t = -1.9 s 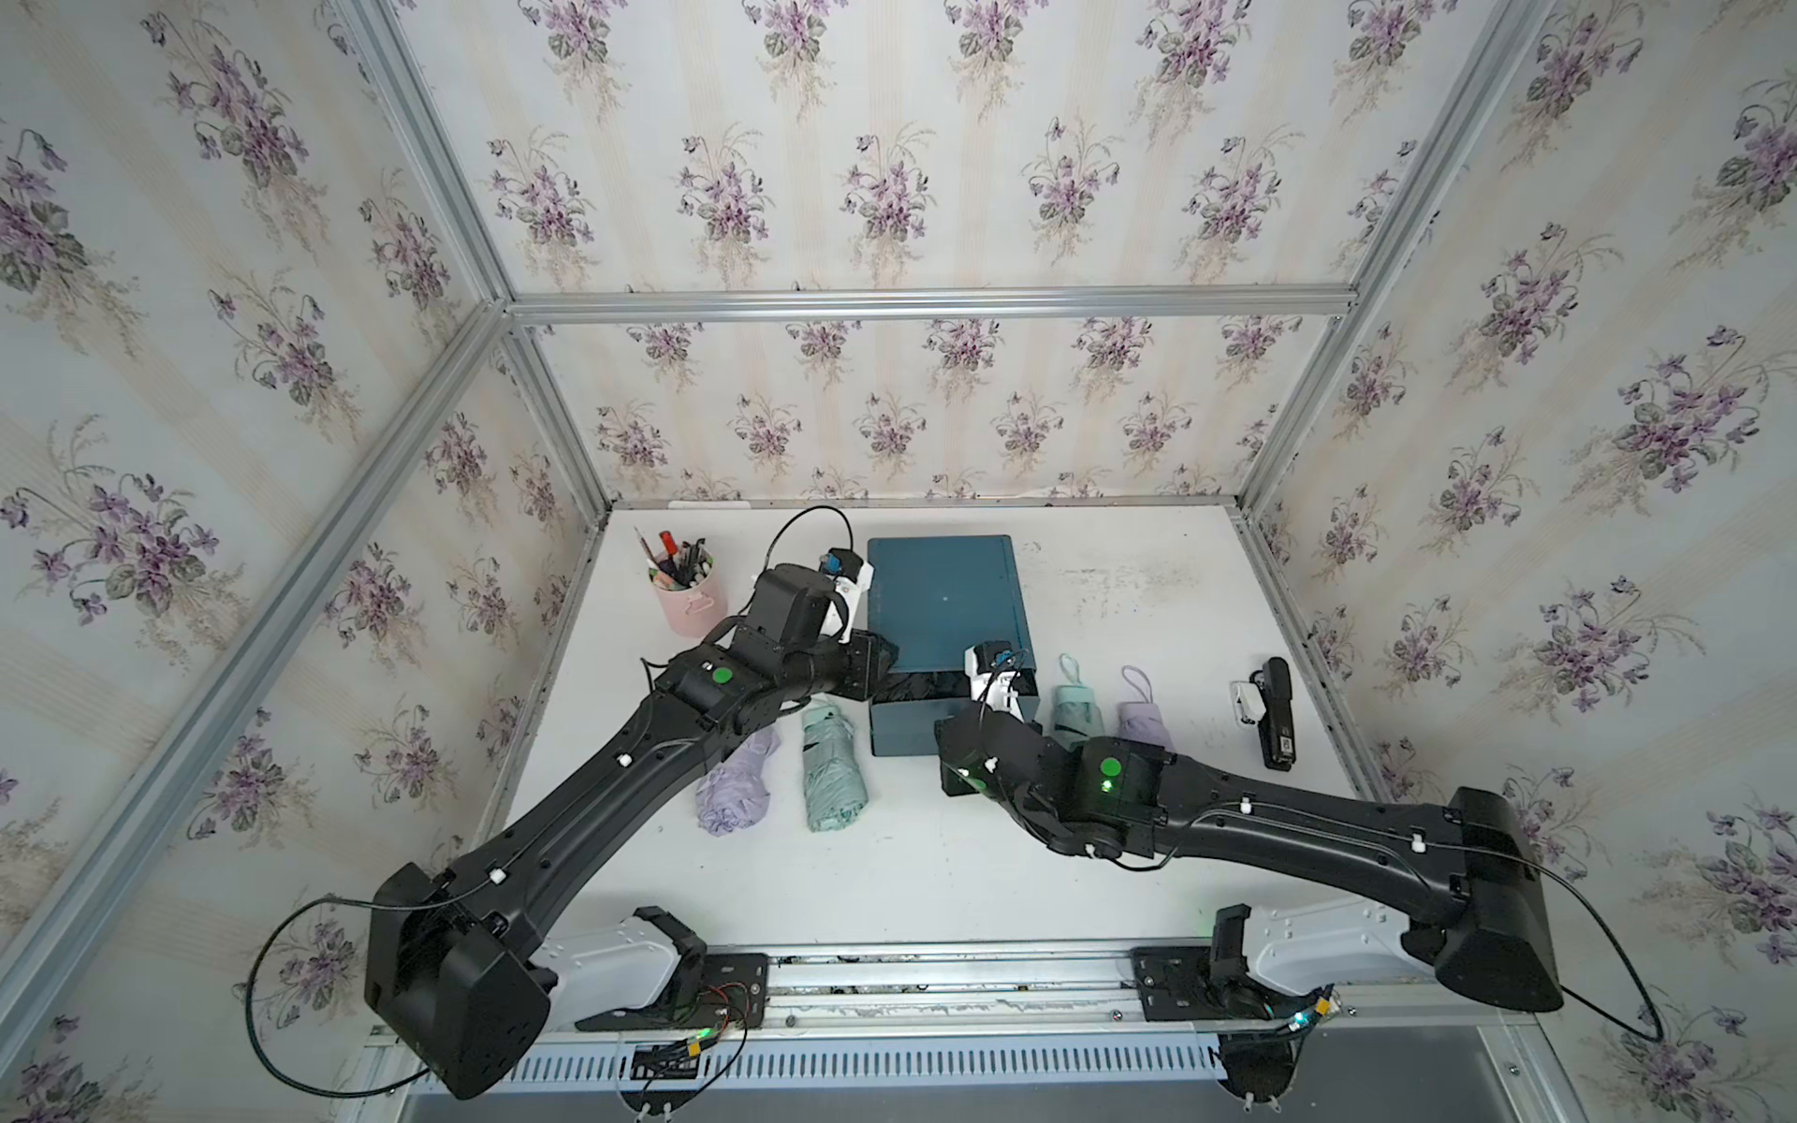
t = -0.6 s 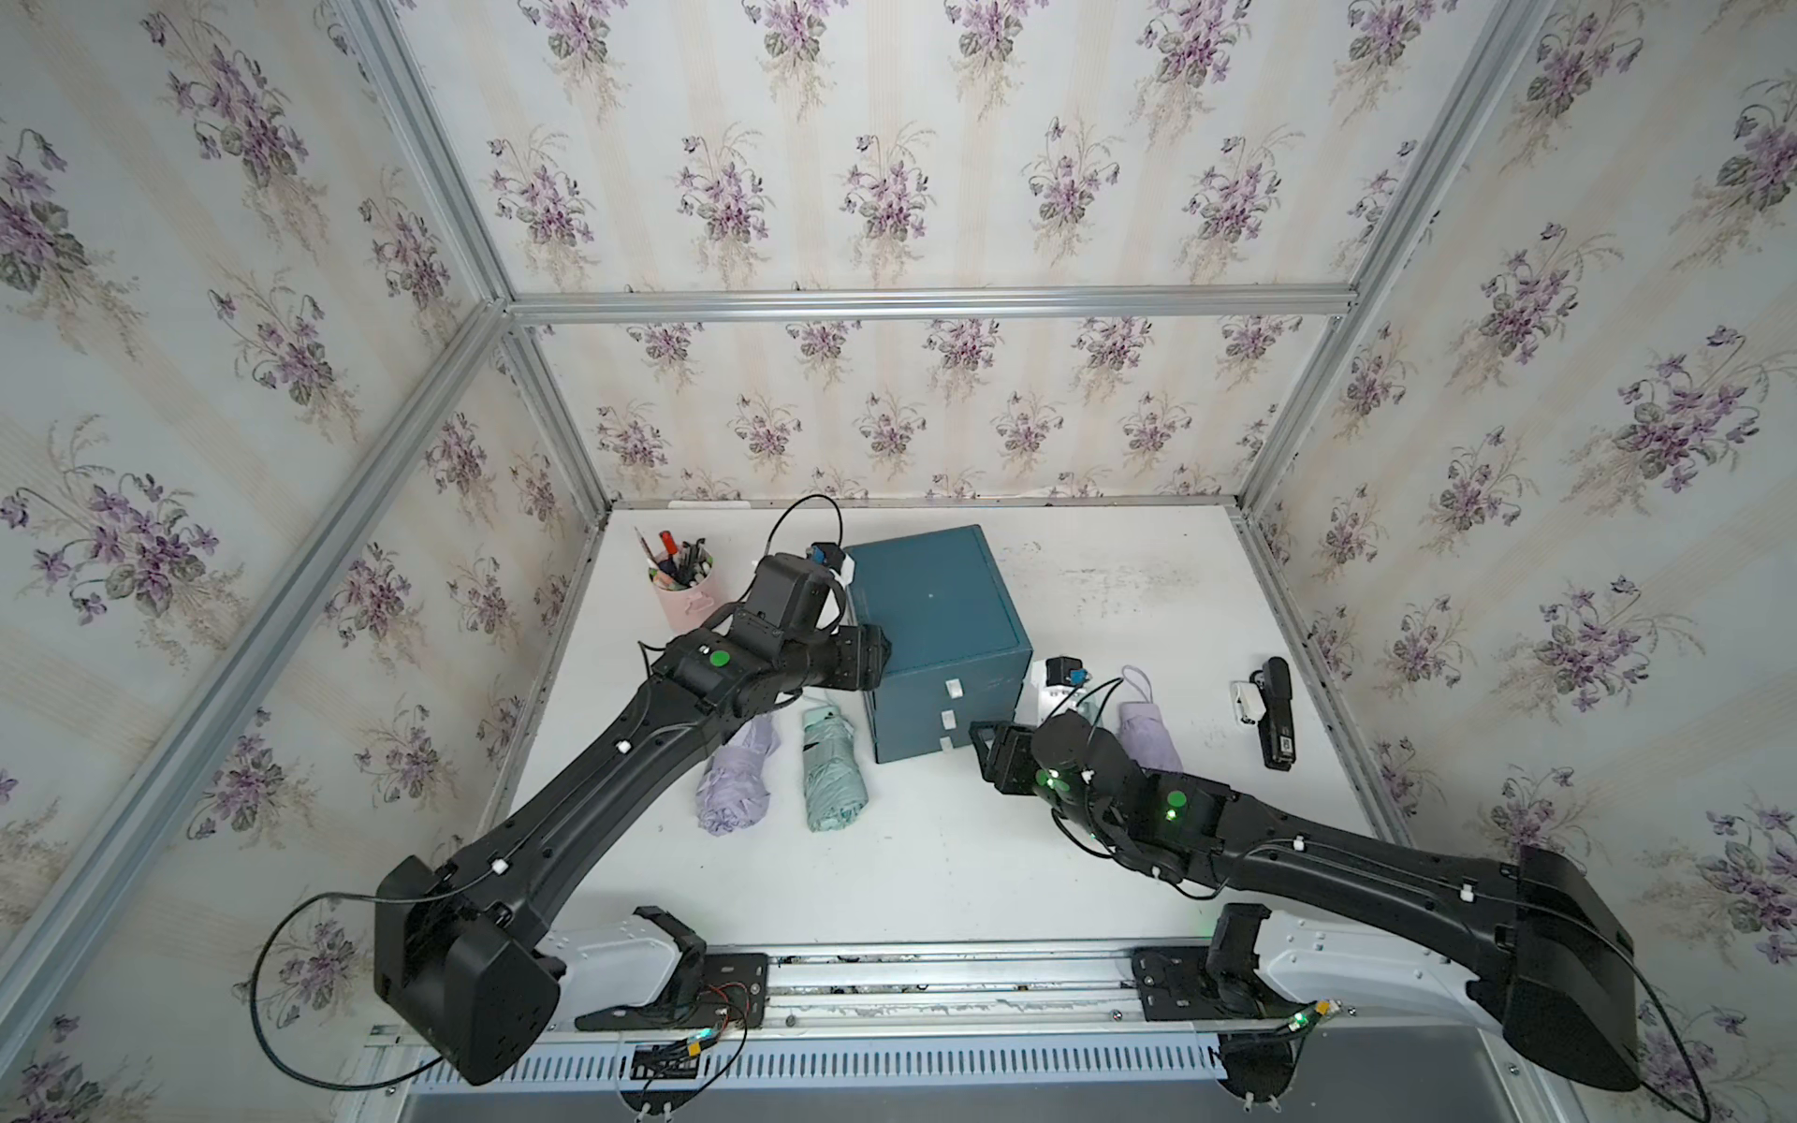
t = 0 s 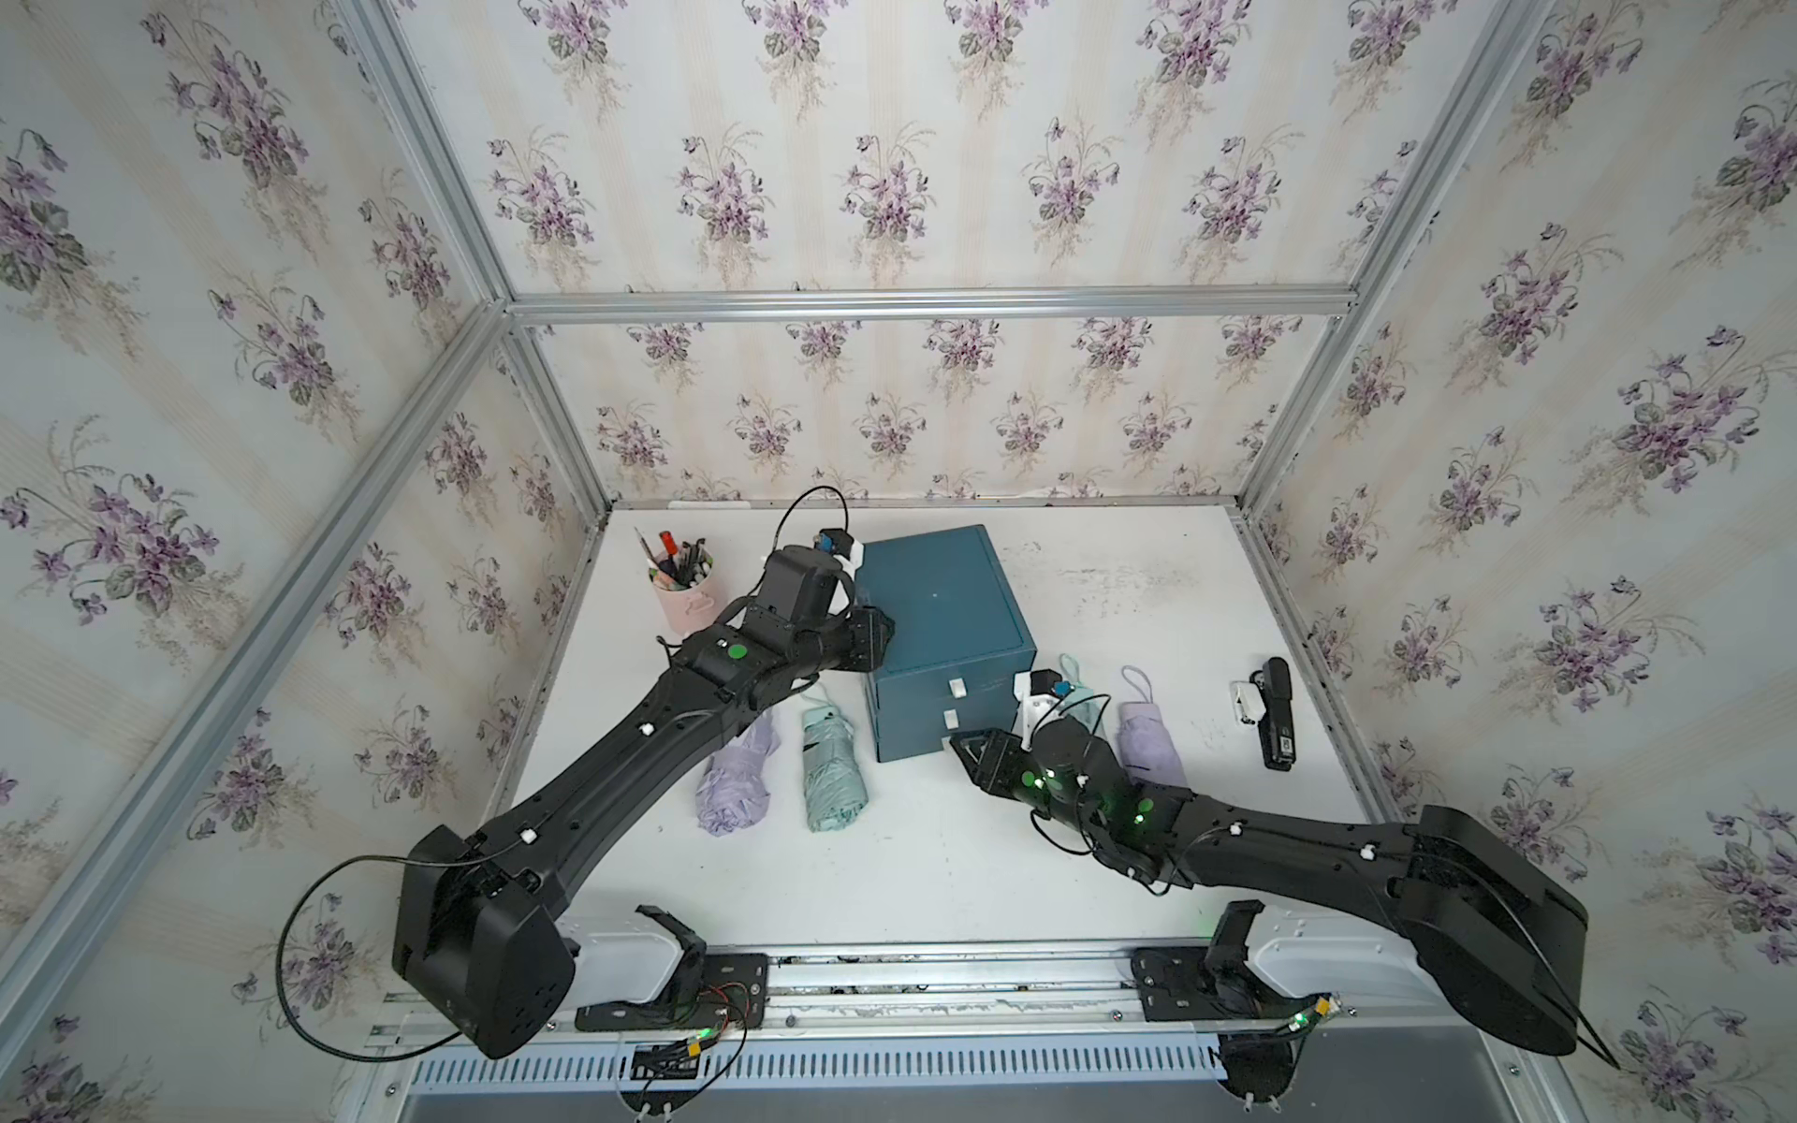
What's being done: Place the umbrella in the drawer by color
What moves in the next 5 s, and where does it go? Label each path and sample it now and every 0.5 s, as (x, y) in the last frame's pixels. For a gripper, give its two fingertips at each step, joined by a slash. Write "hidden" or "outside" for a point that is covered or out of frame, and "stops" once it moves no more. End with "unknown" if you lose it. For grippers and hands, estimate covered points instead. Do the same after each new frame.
teal drawer: (949, 713) (952, 707) (955, 705) (950, 719) (946, 734) (948, 754) (953, 767) stops
robot's left gripper: (864, 630)/(893, 632) (864, 627)/(892, 630) (865, 627)/(892, 630) (863, 629)/(898, 635) (868, 628)/(903, 631) (869, 629)/(901, 631) (868, 626)/(900, 628) (868, 626)/(900, 628) (852, 636)/(894, 640) (810, 642)/(863, 647) (757, 734)/(809, 730)
robot's right gripper: (953, 738)/(970, 743) (944, 717)/(958, 722) (948, 712)/(958, 716) (953, 727)/(956, 728) (943, 771)/(946, 771) (956, 819)/(958, 819) (956, 861)/(959, 860) (957, 863)/(960, 863) (949, 867)/(987, 862) (1051, 749)/(1099, 759) (1089, 742)/(1133, 757)

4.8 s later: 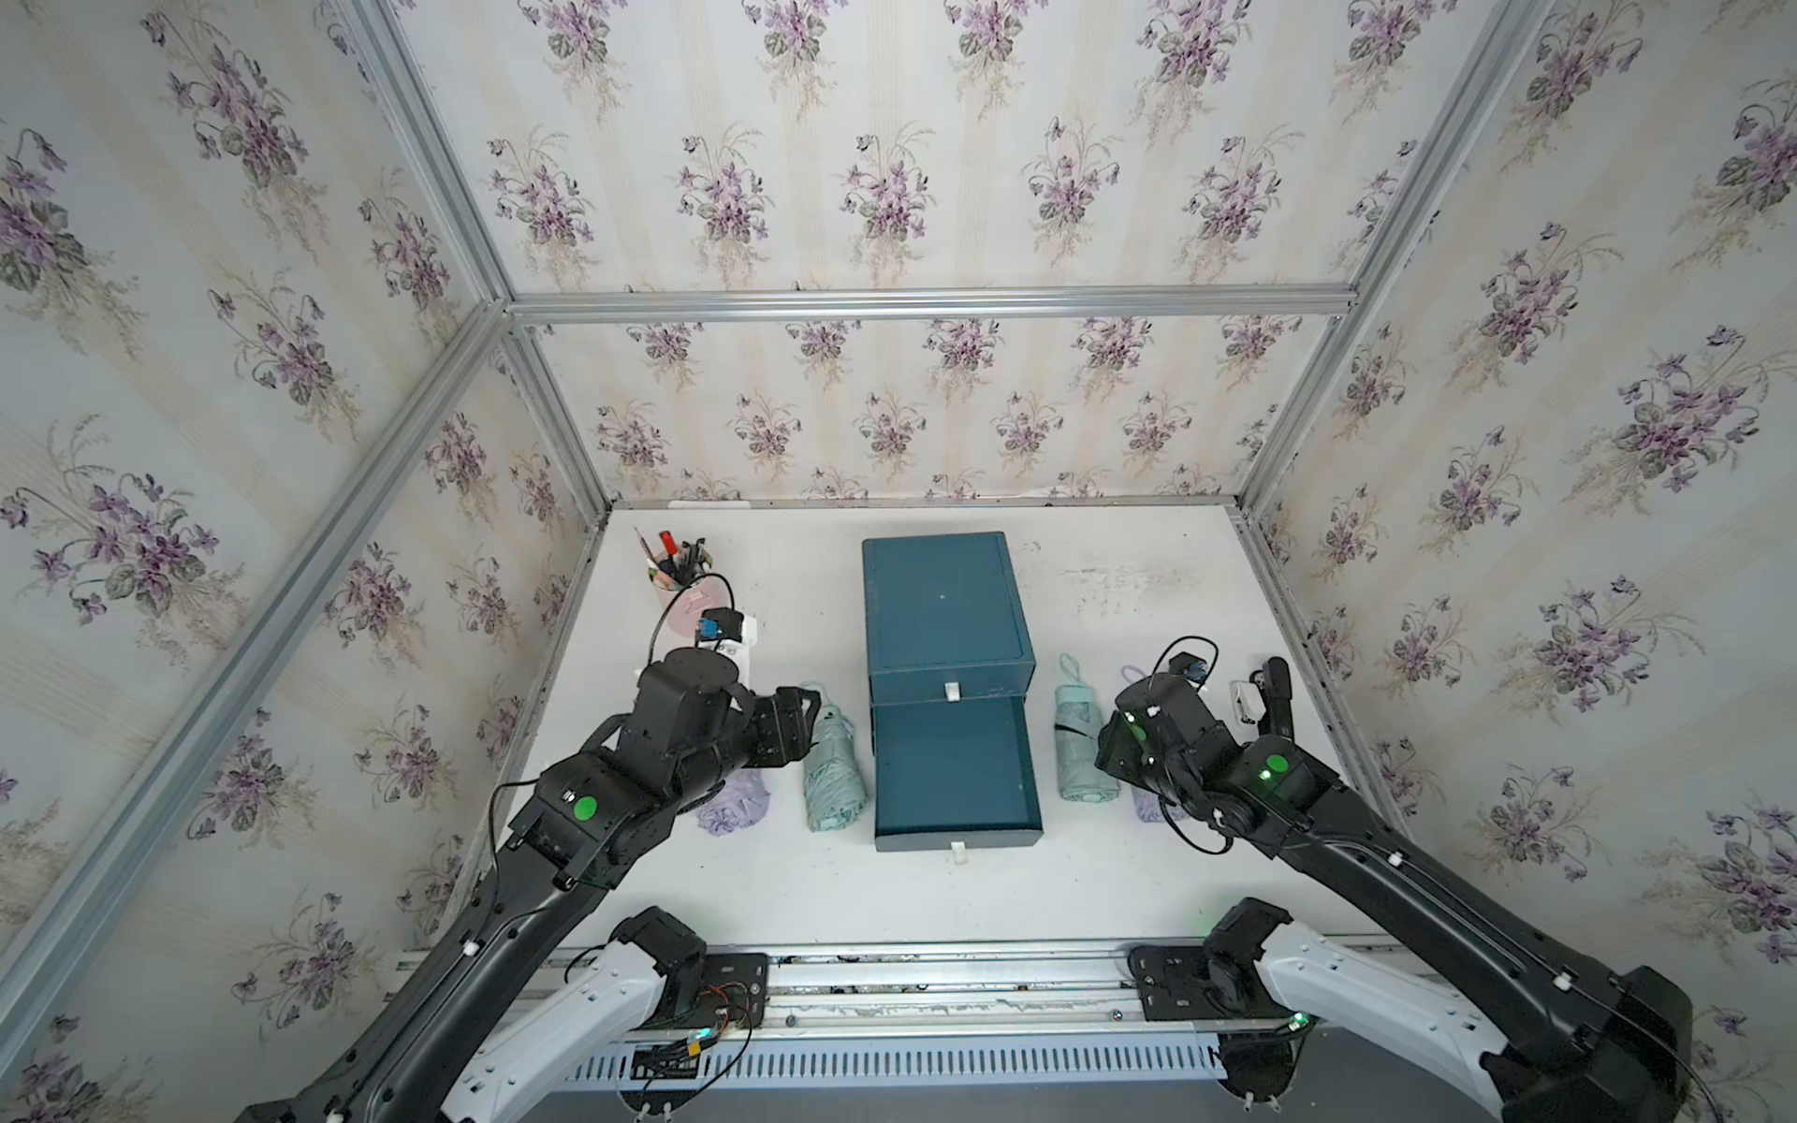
sleeved purple umbrella: (1154, 758) (1154, 758) (1148, 760) (1135, 764) (1125, 765) (1119, 720) (1036, 687) (924, 734) (914, 751) (930, 755) (944, 755)
robot's left gripper: (765, 700)/(818, 697) (759, 767)/(810, 763) (762, 782)/(806, 775) (784, 765)/(828, 755) (814, 740)/(857, 744) (817, 733)/(864, 742) (864, 718)/(907, 745) (895, 716)/(924, 738) (910, 722)/(915, 724) (945, 730)/(947, 733) (941, 724)/(946, 732)
robot's right gripper: (1101, 737)/(1147, 754) (1124, 727)/(1174, 751) (1146, 743)/(1189, 777) (1121, 754)/(1156, 789) (1130, 780)/(1134, 783) (1167, 714)/(1170, 716) (1021, 711)/(1023, 711) (938, 743)/(941, 742) (926, 752)/(939, 746) (945, 801)/(965, 782) (961, 803)/(962, 802)

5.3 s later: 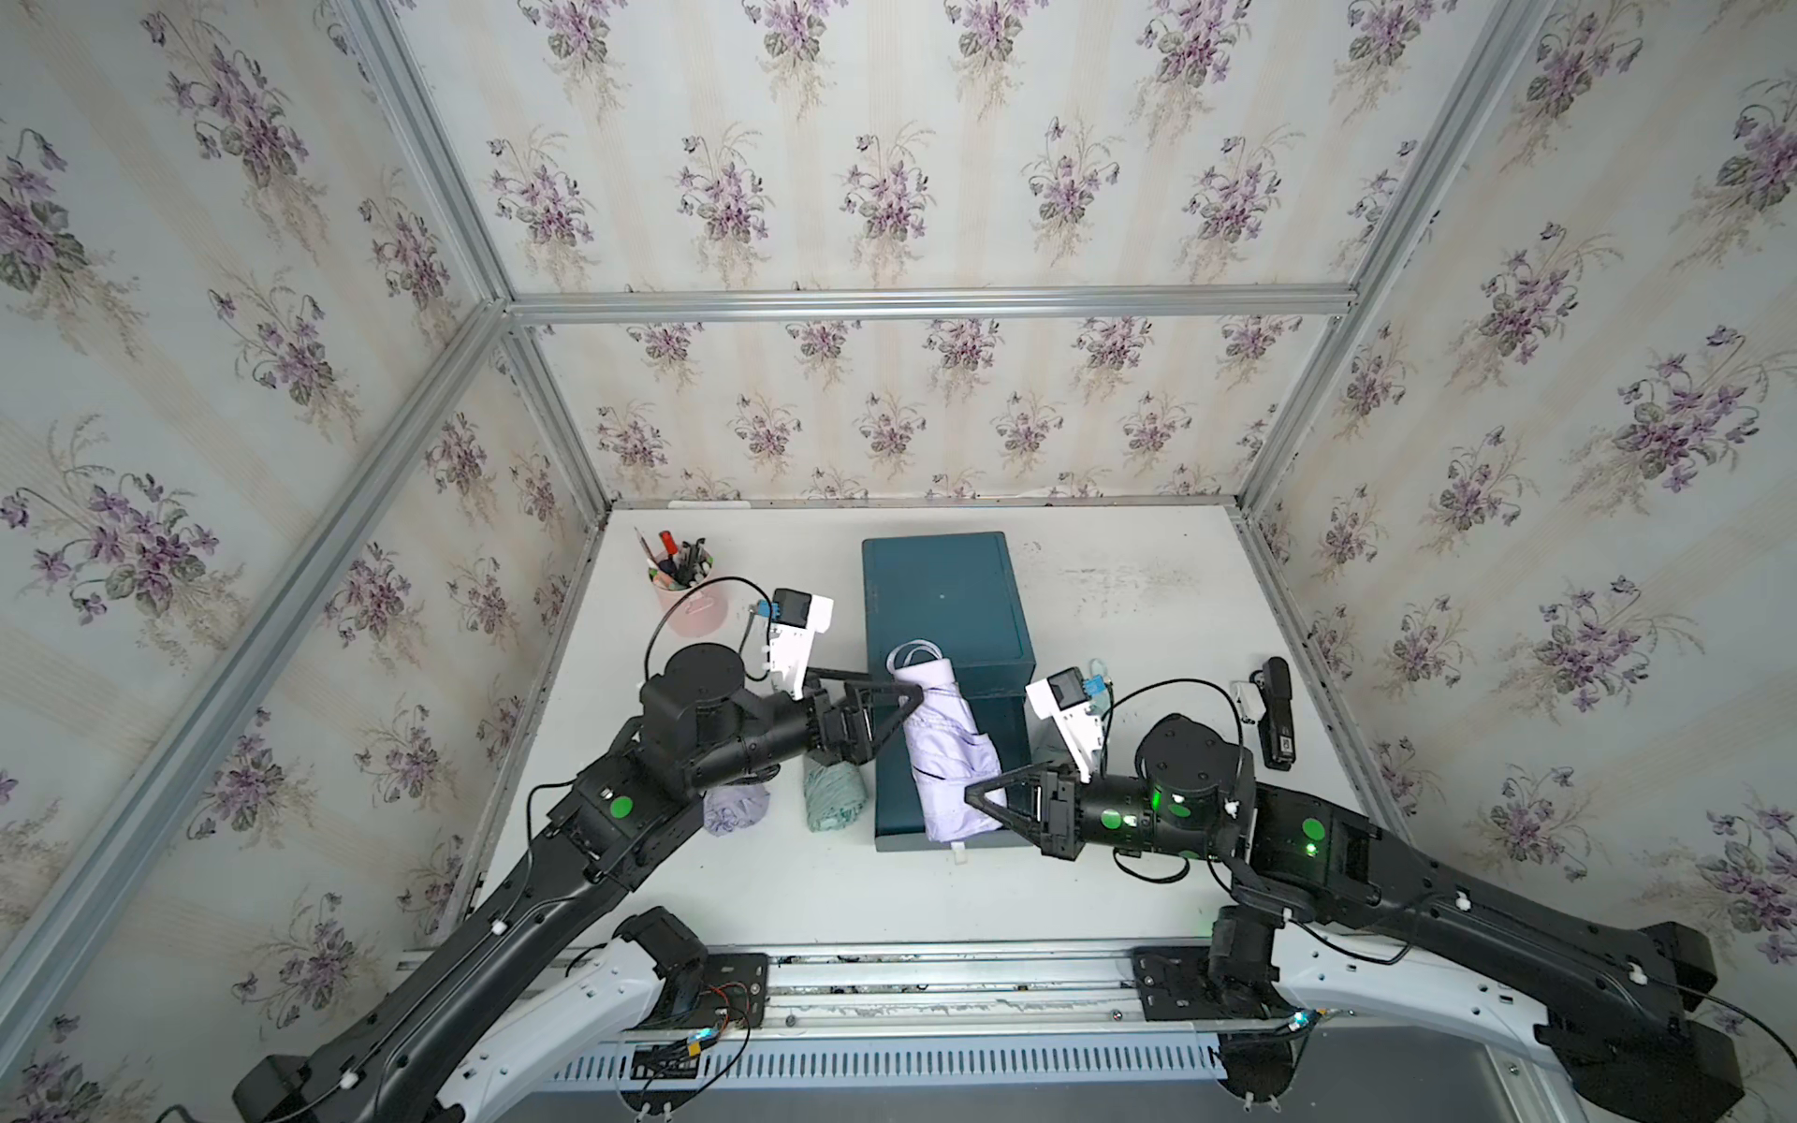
sleeved purple umbrella: (949, 750) (952, 814) (933, 798) (924, 780) stops
robot's left gripper: (872, 678)/(918, 691) (816, 652)/(886, 660) (825, 645)/(893, 656) (839, 643)/(897, 656) (845, 645)/(898, 658) (849, 648)/(900, 662) (834, 650)/(894, 664) (844, 647)/(903, 652) (861, 640)/(902, 643) (863, 627)/(895, 633) (757, 644)/(832, 651)
robot's right gripper: (969, 794)/(973, 792) (970, 848)/(977, 849) (941, 825)/(948, 828) (937, 797)/(943, 802) (924, 792)/(930, 796) (922, 781)/(932, 788) (928, 773)/(967, 782) (975, 874)/(1015, 865) (960, 880)/(1002, 872) (944, 878)/(985, 868) (941, 863)/(982, 851)

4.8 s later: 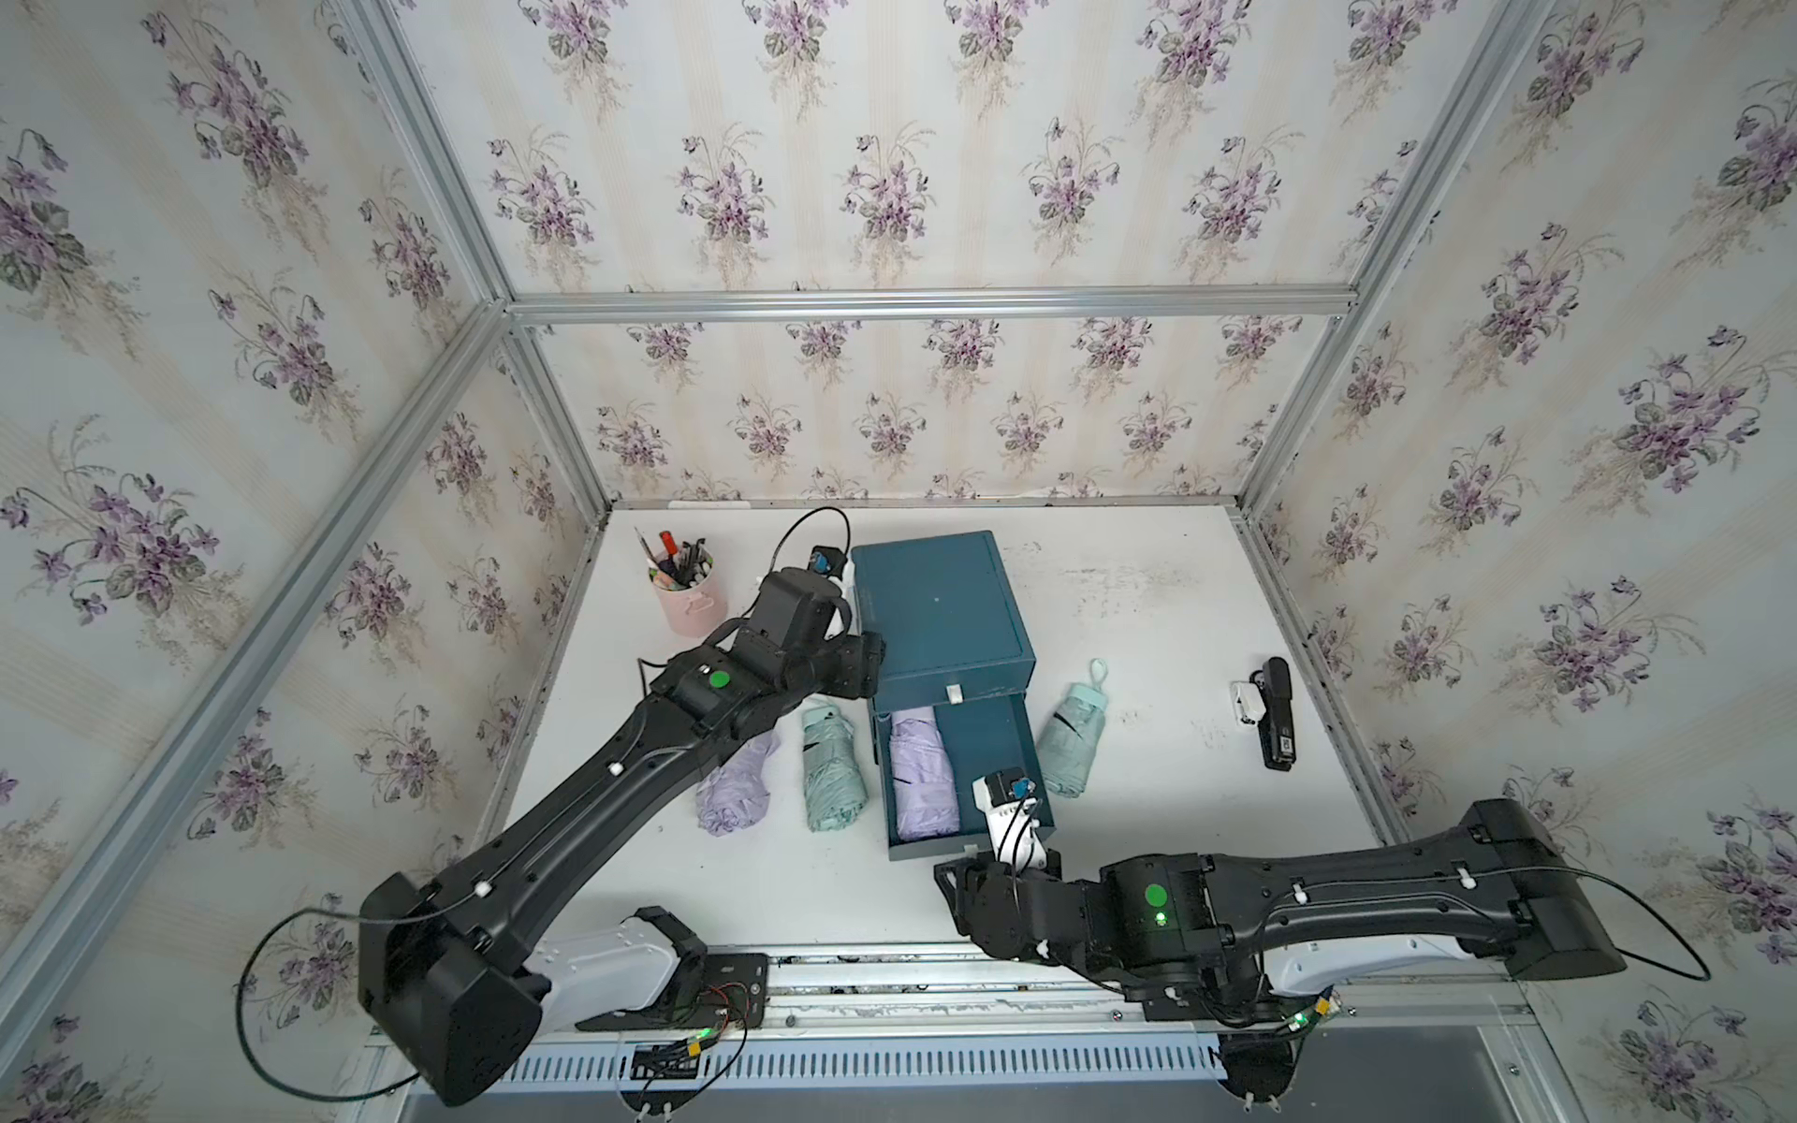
ruffled purple umbrella: (738, 766) (746, 766) (753, 766) (761, 766) (761, 766) (764, 761) (769, 696) (835, 701) (882, 702) (901, 704) (919, 708)
robot's left gripper: (826, 637)/(881, 647) (672, 762)/(752, 746) (702, 791)/(758, 762) (725, 794)/(768, 770) (739, 779)/(765, 766) (754, 765)/(757, 763) (764, 709)/(767, 707) (829, 712)/(831, 711) (875, 720)/(877, 719) (898, 724)/(899, 723) (886, 723)/(908, 717)
robot's right gripper: (937, 872)/(978, 860) (952, 861)/(992, 850) (940, 868)/(980, 855) (953, 856)/(993, 845) (935, 852)/(976, 842) (931, 838)/(974, 829) (934, 807)/(978, 798) (914, 793)/(953, 779) (897, 781)/(930, 771) (905, 756)/(931, 753) (923, 755)/(927, 755)

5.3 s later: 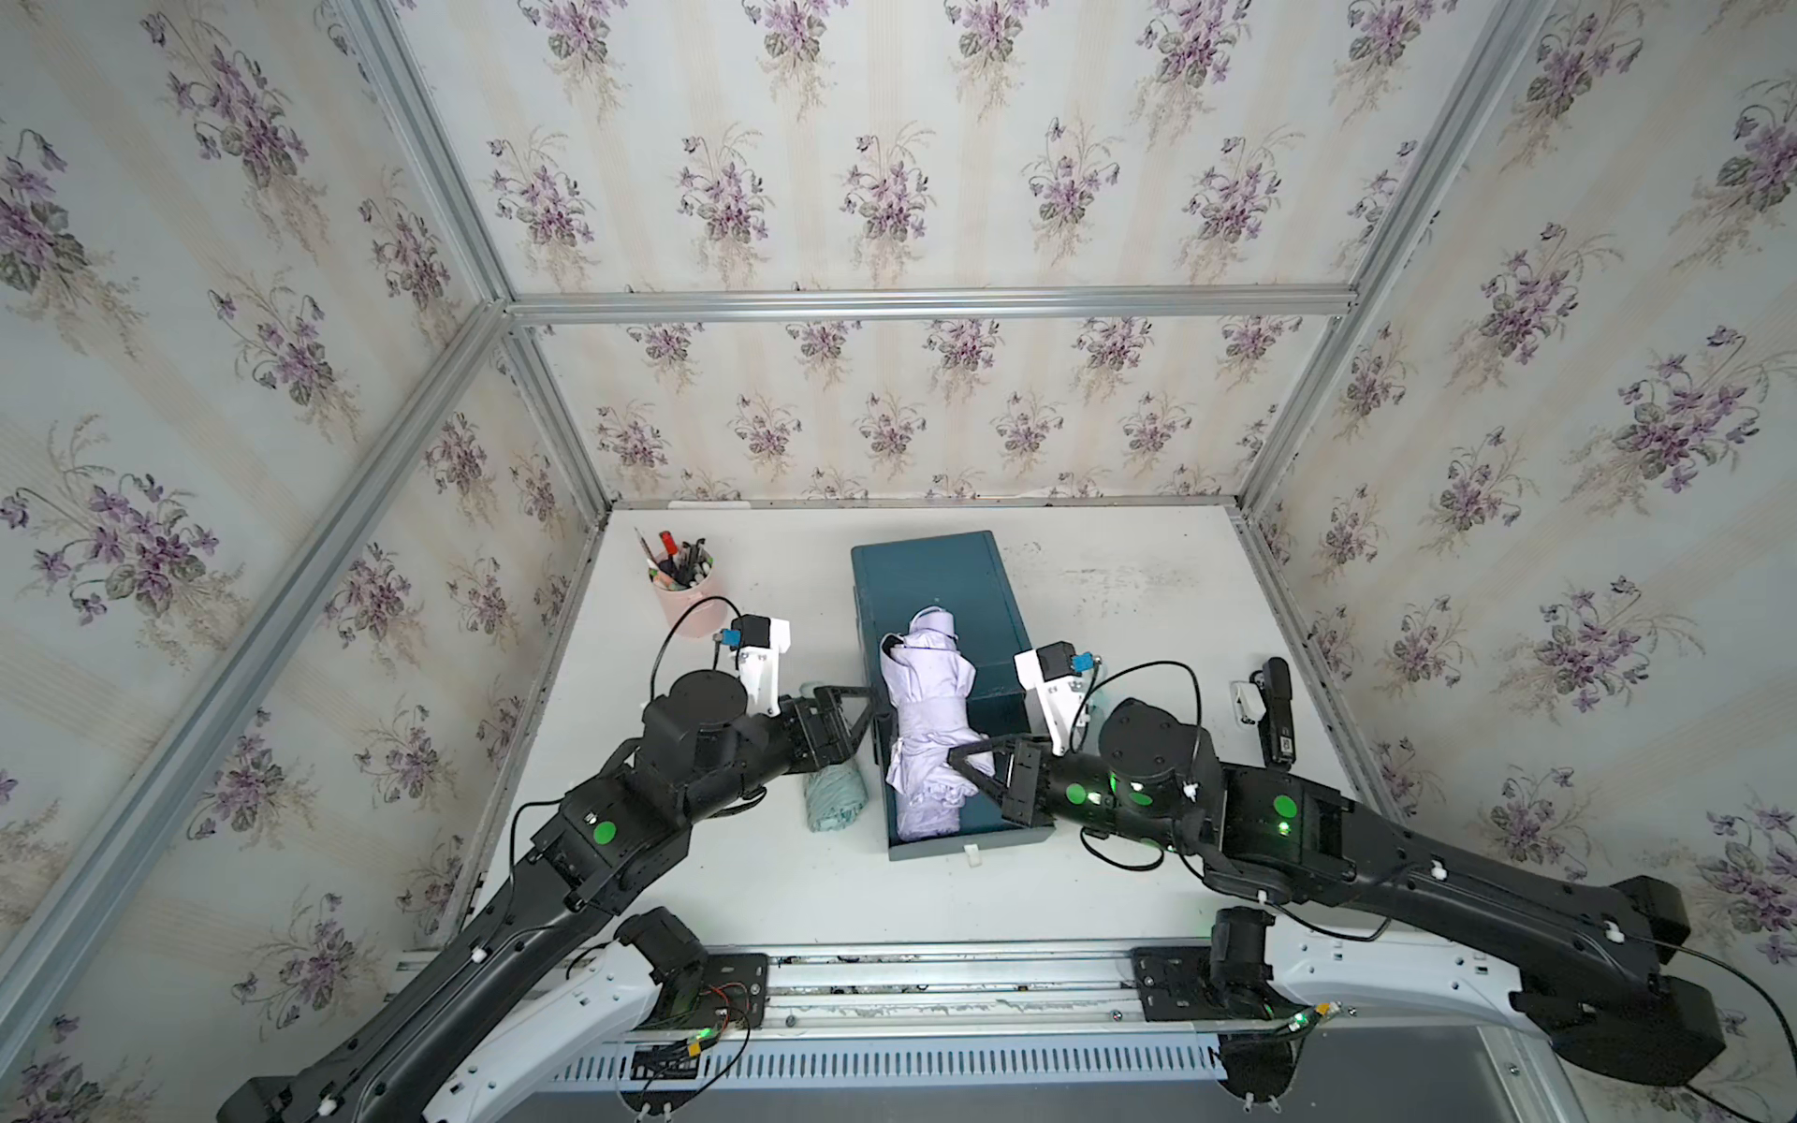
ruffled purple umbrella: (929, 710) (964, 757) (983, 772) (986, 766) (981, 756) (978, 749) stops
robot's left gripper: (834, 702)/(881, 693) (840, 656)/(897, 659) (841, 639)/(888, 640) (847, 632)/(886, 633) (854, 632)/(883, 635) (852, 633)/(877, 636) (832, 638)/(866, 640) (819, 634)/(868, 634) (837, 624)/(873, 622) (842, 610)/(861, 609) (853, 600)/(869, 600)
robot's right gripper: (951, 757)/(955, 757) (988, 796)/(993, 798) (1004, 797)/(1008, 800) (997, 787)/(1001, 790) (991, 757)/(995, 760) (990, 754)/(1024, 765) (989, 756)/(1013, 758) (985, 807)/(1026, 802) (970, 844)/(1009, 836) (975, 825)/(981, 824) (966, 817)/(968, 816)

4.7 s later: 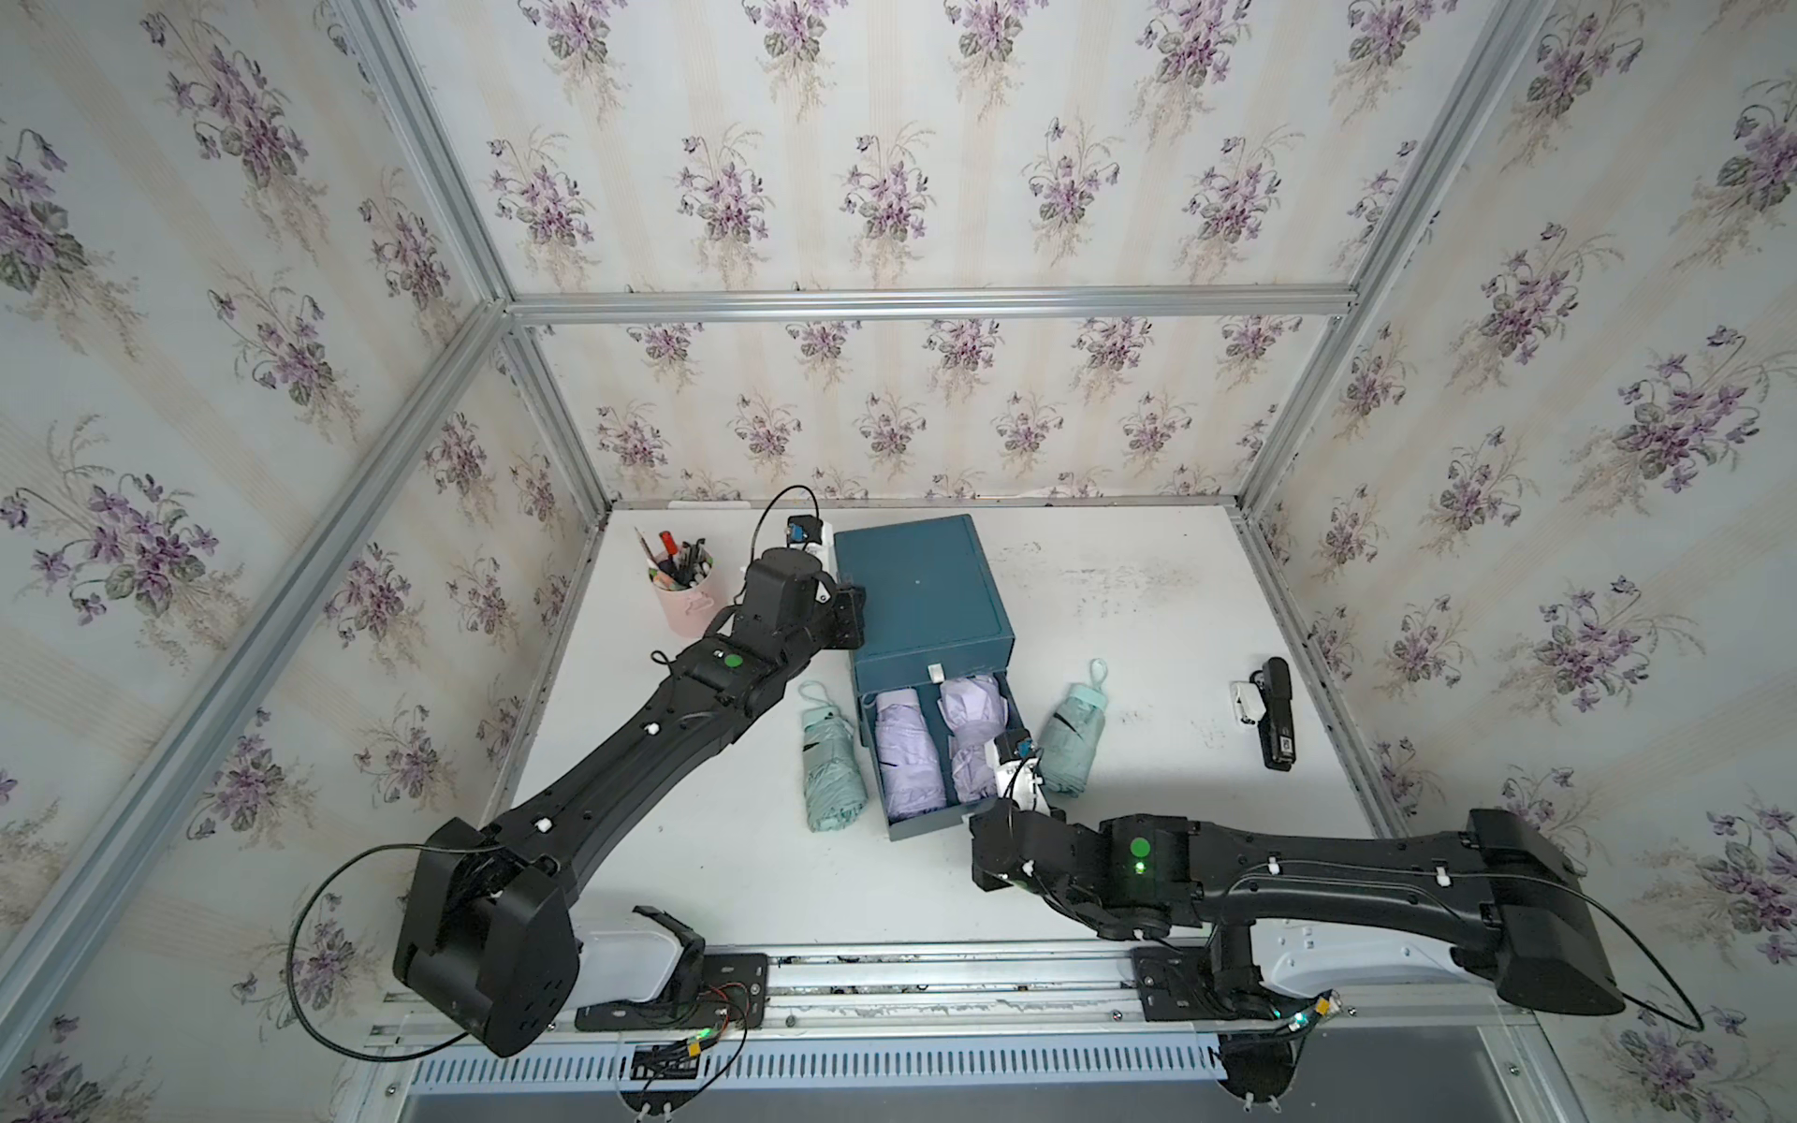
teal drawer: (949, 752) (945, 746) (940, 731) (936, 711) (935, 696) stops
sleeved purple umbrella: (907, 752) (903, 744) (900, 719) (895, 695) (891, 678) hidden hidden hidden hidden hidden hidden
ruffled purple umbrella: (974, 738) (970, 734) (967, 714) (963, 692) (962, 675) hidden hidden hidden hidden hidden hidden
robot's left gripper: (845, 605)/(863, 604) (855, 599)/(870, 600) (858, 597)/(870, 598) (860, 600)/(868, 601) (862, 602)/(866, 602) (862, 607)/(863, 607) (823, 712)/(849, 715) (783, 637)/(846, 636) (848, 605)/(900, 602) (870, 621)/(906, 623) (865, 631)/(900, 633)
robot's right gripper: (973, 823)/(975, 822) (964, 809)/(966, 809) (954, 779)/(956, 779) (942, 751)/(959, 750) (915, 727)/(951, 721) (905, 706)/(941, 697) (901, 711)/(955, 696) (986, 750)/(1036, 751) (992, 786)/(1018, 791) (972, 768)/(989, 774) (950, 749)/(964, 756)

